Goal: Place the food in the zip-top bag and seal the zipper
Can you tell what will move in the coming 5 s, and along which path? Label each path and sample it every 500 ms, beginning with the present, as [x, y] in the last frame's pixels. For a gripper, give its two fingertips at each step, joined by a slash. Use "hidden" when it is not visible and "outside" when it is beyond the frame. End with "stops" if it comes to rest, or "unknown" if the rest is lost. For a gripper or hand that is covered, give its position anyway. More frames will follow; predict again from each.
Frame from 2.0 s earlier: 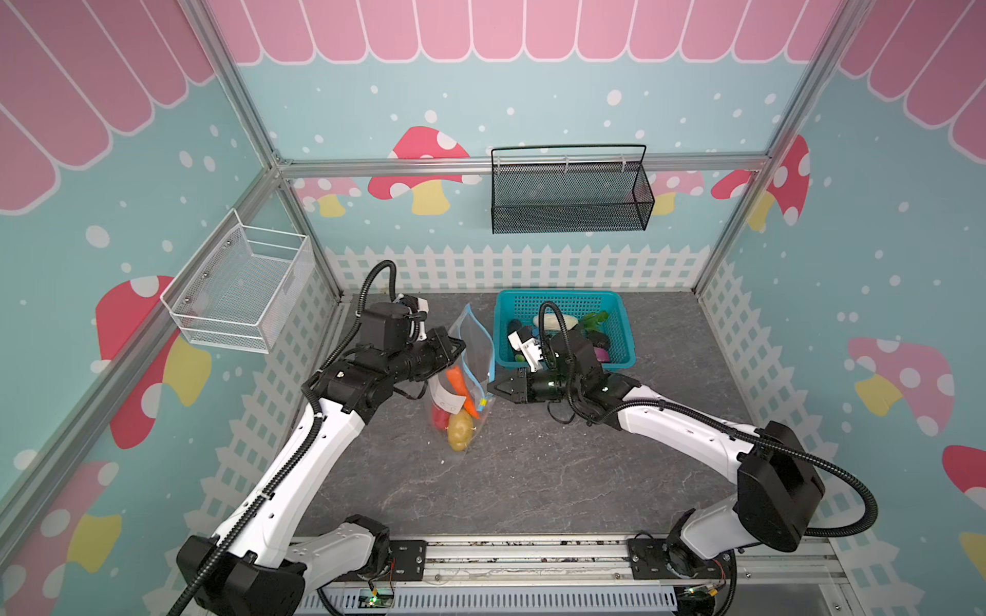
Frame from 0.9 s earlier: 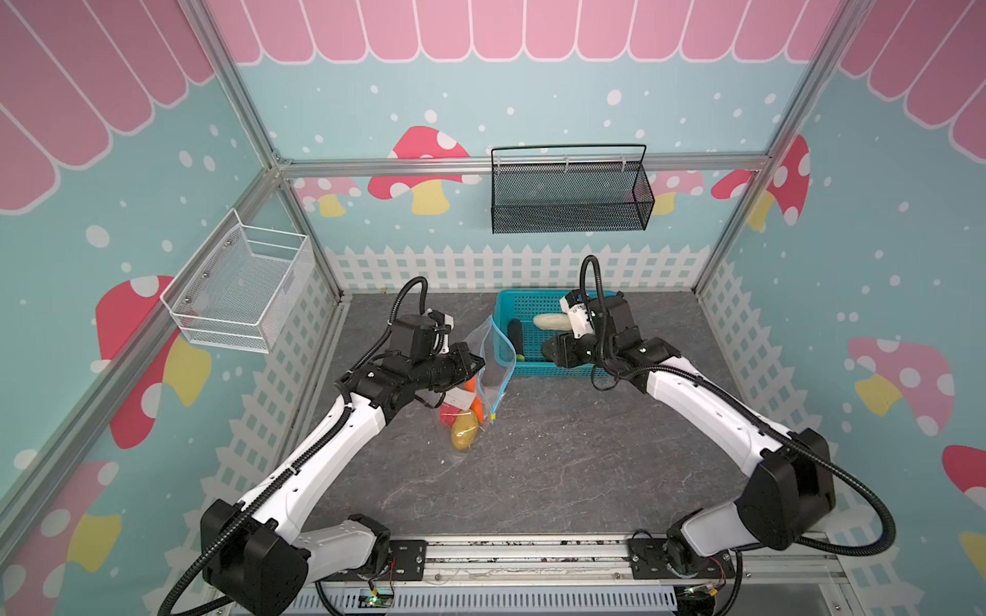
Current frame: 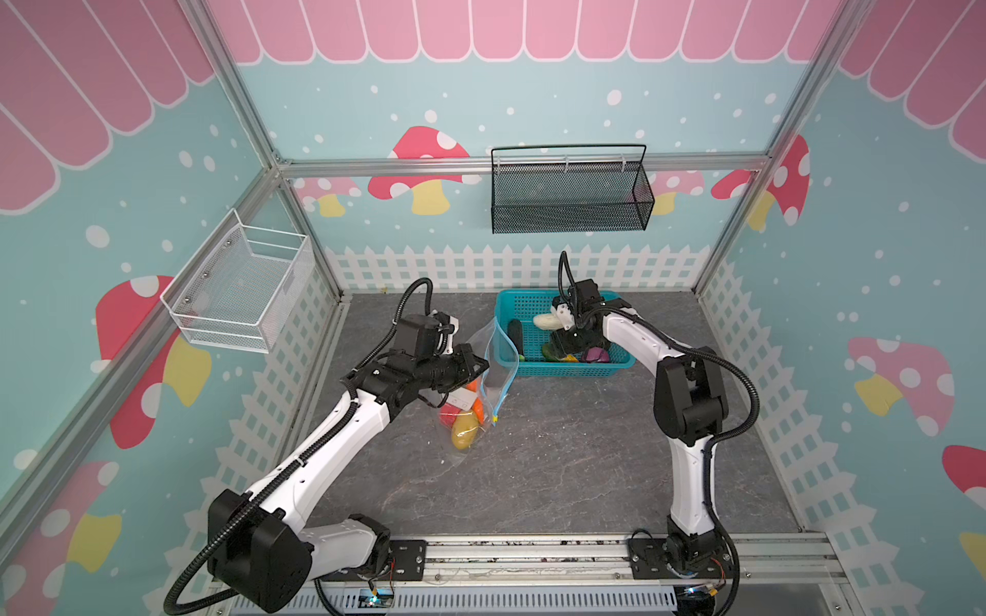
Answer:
green and yellow toy papaya: [559, 354] [559, 354] [562, 353] [564, 349] [564, 344] [561, 341] stops
yellow-brown toy potato: [464, 431] [464, 431] [464, 431] [464, 431] [464, 431] [464, 431] [466, 433] [471, 436] [477, 434] [483, 430] [487, 427]
orange toy carrot: [476, 400] [479, 403] [479, 403] [479, 403] [480, 403] [481, 403] [484, 404] [491, 404] [494, 401] stops
red toy fruit: [450, 414] [451, 413] [451, 413] [451, 413] [451, 413] [451, 413] [454, 413] [461, 415] [466, 414] [473, 408] [478, 405]
robot's left gripper: [488, 365]/[488, 365] [493, 368]/[493, 368] [493, 368]/[493, 368] [493, 368]/[493, 368] [494, 367]/[494, 367] [494, 367]/[494, 367] [505, 362]/[505, 362] [490, 355]/[490, 355] [487, 351]/[487, 351] [477, 345]/[477, 345] [472, 353]/[472, 353]
robot's right gripper: [551, 351]/[570, 346] [549, 357]/[569, 351] [553, 358]/[568, 353] [554, 354]/[567, 350] [555, 349]/[567, 347] [553, 343]/[564, 342] [550, 338]/[561, 337] stops

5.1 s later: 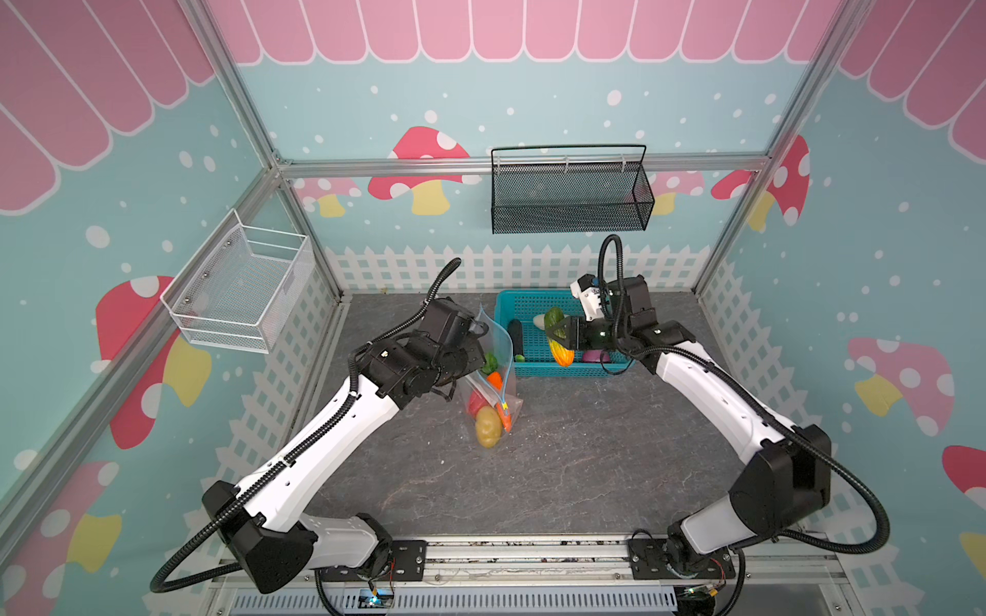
green and yellow toy papaya: [559, 336] [541, 327] [516, 333] [513, 338] [515, 350] [516, 356] [517, 360] [512, 371] [507, 385] [508, 389] [505, 393]
robot's left gripper: [474, 354]/[474, 354] [488, 348]/[488, 348] [494, 343]/[494, 343] [498, 345]/[498, 345] [497, 349]/[497, 349] [498, 351]/[498, 351] [498, 355]/[498, 355] [498, 355]/[498, 355] [496, 360]/[496, 360] [497, 366]/[497, 366] [496, 368]/[496, 368]
robot's right gripper: [549, 332]/[559, 332] [528, 318]/[536, 318] [506, 327]/[514, 327] [503, 334]/[514, 332] [502, 348]/[513, 346] [504, 357]/[515, 354] [508, 356]/[521, 353] [506, 358]/[524, 353] [513, 356]/[532, 350] [534, 353]/[555, 349] [528, 375]/[533, 374]

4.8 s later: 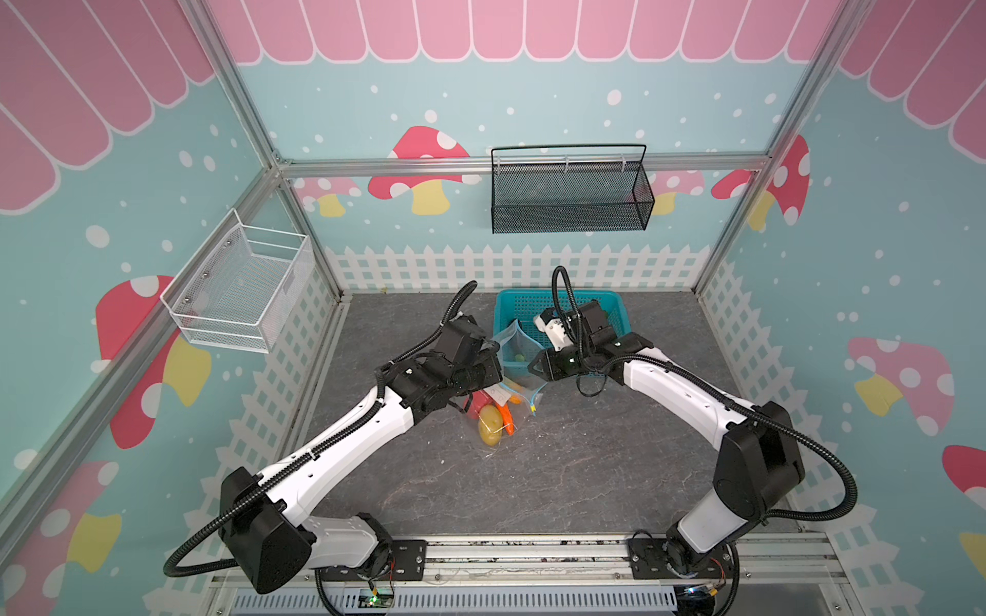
dark toy eggplant: [516, 339] [516, 339] [516, 339] [516, 339] [516, 339] [516, 339] [517, 339] [521, 339] [527, 336] [531, 330] [543, 327]
yellow-brown toy potato: [490, 425] [478, 427] stops
robot's left gripper: [497, 366]/[497, 366] [492, 371]/[492, 371] [481, 387]/[481, 387] [483, 388]/[483, 388] [480, 384]/[480, 384] [481, 380]/[481, 380] [482, 380]/[482, 380] [483, 380]/[483, 380] [483, 379]/[483, 379] [489, 378]/[489, 378] [492, 379]/[492, 379]
robot's right gripper: [529, 369]/[537, 367] [524, 394]/[529, 393] [511, 401]/[519, 399] [538, 372]/[554, 369] [535, 340]/[554, 337] [518, 342]/[537, 339] [510, 339]/[528, 336] [515, 344]/[528, 342] [519, 342]/[530, 341] [526, 329]/[537, 328] [537, 327]/[549, 326]

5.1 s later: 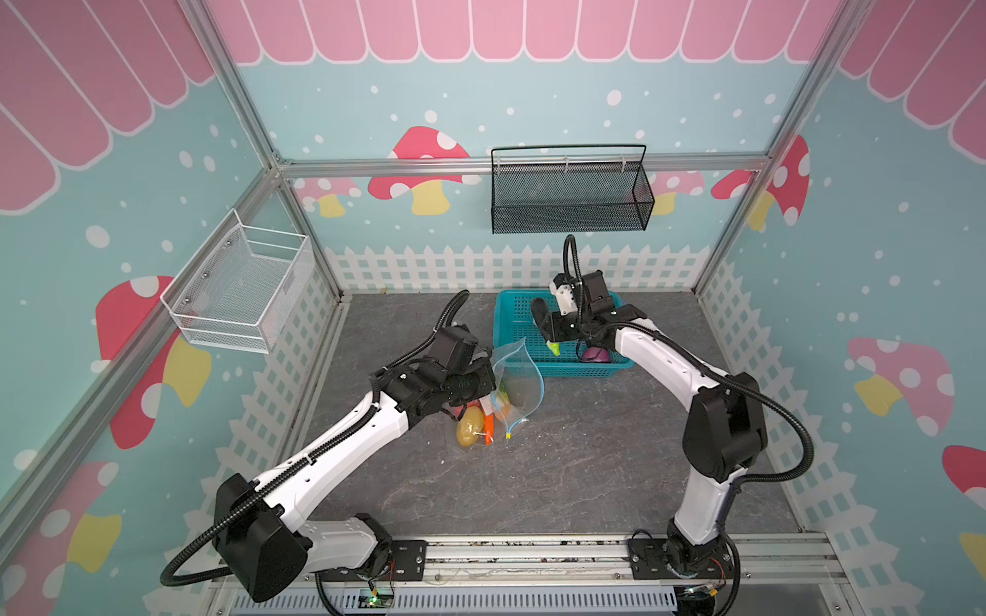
dark toy eggplant: [545, 326] [561, 348] [558, 372] [552, 383] [544, 387] [536, 387] [528, 387] [529, 396] stops
robot's left gripper: [493, 379]/[493, 379] [500, 374]/[500, 374] [505, 372]/[505, 372] [512, 373]/[512, 373] stops
robot's right gripper: [541, 328]/[552, 326] [558, 352]/[569, 350] [559, 376]/[568, 373] [550, 388]/[559, 386] [540, 384]/[550, 382] [534, 381]/[543, 380] [529, 372]/[539, 372] [527, 375]/[537, 375] [532, 373]/[544, 373] [556, 389]/[572, 387] [554, 392]/[570, 391]

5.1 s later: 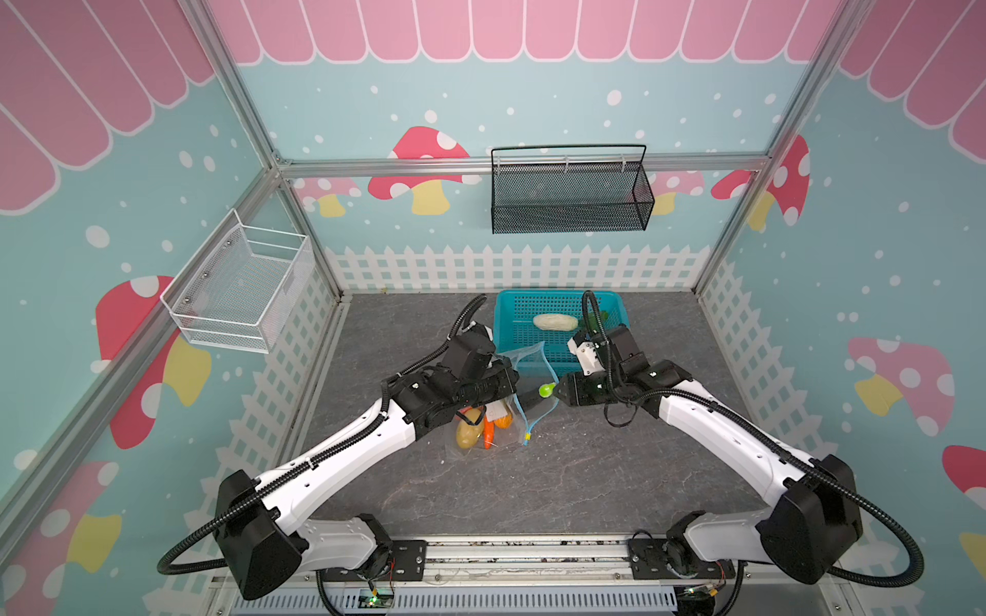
clear zip-top bag: [507, 397] [507, 397] [507, 397] [506, 397] [505, 397] [502, 396] [501, 395] [492, 394] [486, 392] stops
dark toy eggplant: [532, 399] [530, 394] [525, 390] [522, 387] [518, 385] [515, 383] [513, 383] [504, 382] [498, 381] stops
robot's left gripper: [518, 376]/[518, 376] [517, 375]/[517, 375] [516, 375]/[516, 375] [515, 374]/[515, 374] [513, 374]/[513, 374] [510, 372]/[510, 372] [509, 373]/[509, 373] [500, 369]/[500, 369] [486, 363]/[486, 363] [478, 357]/[478, 357] [479, 357]/[479, 357]
robot's right gripper: [554, 392]/[570, 391] [551, 384]/[566, 382] [538, 371]/[553, 370] [529, 369]/[543, 368] [522, 363]/[535, 363] [540, 375]/[556, 374] [544, 385]/[548, 385] [527, 372]/[529, 372] [518, 361]/[520, 360] [512, 355]/[525, 353] [516, 369]/[520, 368]

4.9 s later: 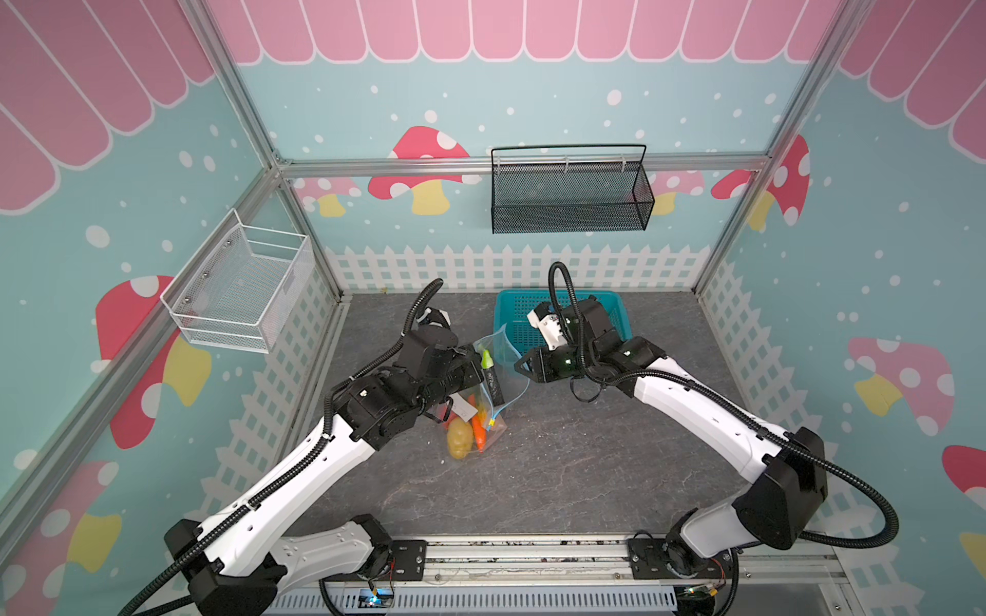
clear zip-top bag: [484, 391] [481, 389] [478, 388] [476, 388] [476, 388] [472, 387] [466, 383] [459, 380] [462, 392] [477, 402] [481, 405]
green and yellow toy papaya: [482, 411] [478, 411] [473, 411] [469, 410] [468, 410] [468, 412] [465, 408] [461, 399] [446, 417] [459, 422] [461, 423]
dark toy eggplant: [491, 379] [489, 378] [486, 377] [479, 379] [478, 379] [476, 380] [463, 396] [446, 409] [431, 422] [444, 428] [445, 430]
yellow-brown toy potato: [459, 437] [462, 437] [462, 438] [454, 440] [453, 440] [453, 440] [452, 436] [445, 432] [422, 435] stops
orange toy carrot: [478, 427] [479, 427] [479, 427] [471, 428] [470, 428] [469, 428] [468, 423] [466, 416] [446, 424] [455, 426] [458, 428]
robot's left gripper: [479, 357]/[479, 357] [477, 356]/[477, 356] [466, 351]/[466, 351] [466, 352]/[466, 352] [466, 352]/[466, 352] [466, 352]/[466, 352] [451, 348]/[451, 348] [426, 346]/[426, 346] [479, 358]/[479, 358] [509, 372]/[509, 372] [513, 379]/[513, 379]
robot's right gripper: [516, 367]/[523, 366] [515, 358]/[516, 358] [510, 351]/[522, 349] [509, 353]/[526, 349] [509, 364]/[514, 362] [494, 368]/[495, 368] [487, 354]/[488, 353] [480, 357]/[481, 357] [509, 374]/[512, 374] [546, 356]/[561, 355] [580, 347]/[607, 343]

